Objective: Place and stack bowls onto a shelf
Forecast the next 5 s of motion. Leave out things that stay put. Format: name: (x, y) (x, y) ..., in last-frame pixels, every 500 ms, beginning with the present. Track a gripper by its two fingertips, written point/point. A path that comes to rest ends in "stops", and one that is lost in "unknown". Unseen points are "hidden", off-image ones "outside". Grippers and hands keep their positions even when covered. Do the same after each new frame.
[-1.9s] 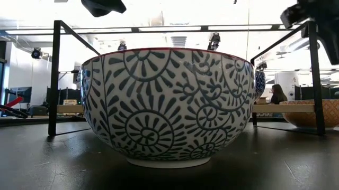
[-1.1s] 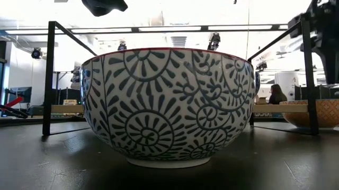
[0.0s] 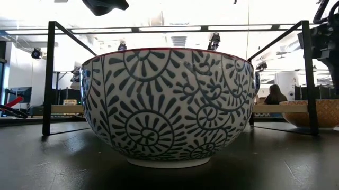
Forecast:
orange patterned bowl: (313, 115) (313, 115) (308, 104) (303, 91) (298, 78) (272, 43) (227, 12) (213, 28) (201, 42) (207, 52) (214, 57)
right gripper: (337, 87)/(338, 90) (333, 93)/(338, 99) (323, 90)/(328, 93) (311, 84)/(315, 84) (298, 79)/(302, 75) (263, 46)/(268, 42) (219, 8)/(224, 5) (207, 25)/(211, 22) (195, 40)/(201, 36) (201, 45)/(207, 42) (209, 49)/(215, 46)

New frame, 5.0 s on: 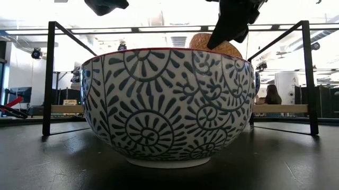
orange patterned bowl: (214, 57) (224, 61) (231, 64) (232, 67) (232, 70) stops
left gripper: (100, 15)/(126, 7) (100, 16)/(125, 9) (100, 16)/(126, 11) (97, 17)/(120, 12) (76, 19)/(93, 16) (0, 16)/(16, 17) outside outside outside outside outside
right gripper: (209, 49)/(215, 46) (219, 52)/(224, 49) (226, 53)/(232, 51) (224, 41)/(238, 39) (215, 17)/(242, 16) (215, 17)/(241, 16) (224, 21)/(246, 16) (233, 20)/(253, 15) (239, 28)/(260, 22) (239, 28)/(261, 22) (240, 29)/(263, 22)

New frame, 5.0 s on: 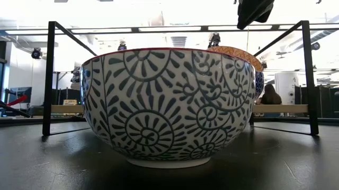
right gripper: (240, 29)/(263, 22) (237, 31)/(262, 24) (235, 31)/(256, 24) outside outside outside (212, 6)/(217, 2) outside outside outside outside

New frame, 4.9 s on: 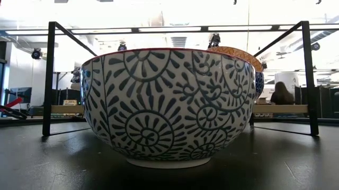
red patterned bowl: hidden hidden hidden hidden hidden hidden hidden hidden (218, 29) (228, 43) (231, 52)
right gripper: outside outside outside outside outside outside outside outside (232, 13)/(224, 14) (241, 33)/(232, 31) (247, 43)/(235, 40)

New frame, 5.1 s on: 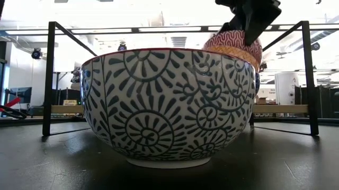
red patterned bowl: (232, 54) (224, 62) (228, 59) stops
grey swirl-patterned bowl: (168, 105) (168, 105) (168, 105) (168, 105) (168, 105) (168, 105) (166, 105) (165, 105) (169, 91) (189, 62) (220, 23)
left gripper: outside outside outside (136, 33)/(156, 27) (105, 52)/(145, 41) (26, 90)/(168, 66) (4, 75)/(168, 69) (17, 81)/(172, 69) (84, 70)/(149, 61) outside outside
right gripper: (248, 45)/(236, 42) (237, 46)/(218, 36) (232, 27)/(219, 16) (243, 26)/(226, 16) (254, 19)/(235, 10) (259, 17)/(238, 8) (260, 17)/(240, 8) (261, 17)/(240, 8) (262, 17)/(240, 8) outside outside

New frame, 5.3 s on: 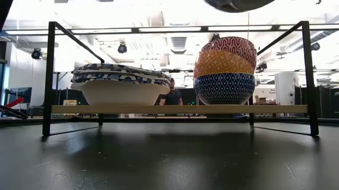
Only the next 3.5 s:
grey swirl-patterned bowl: (238, 0) (254, 0) (260, 0) (262, 0) (254, 0) (246, 13) (235, 24) (226, 41)
right gripper: outside outside outside outside outside (275, 2)/(254, 0) (264, 10)/(244, 6) (248, 28)/(230, 17)

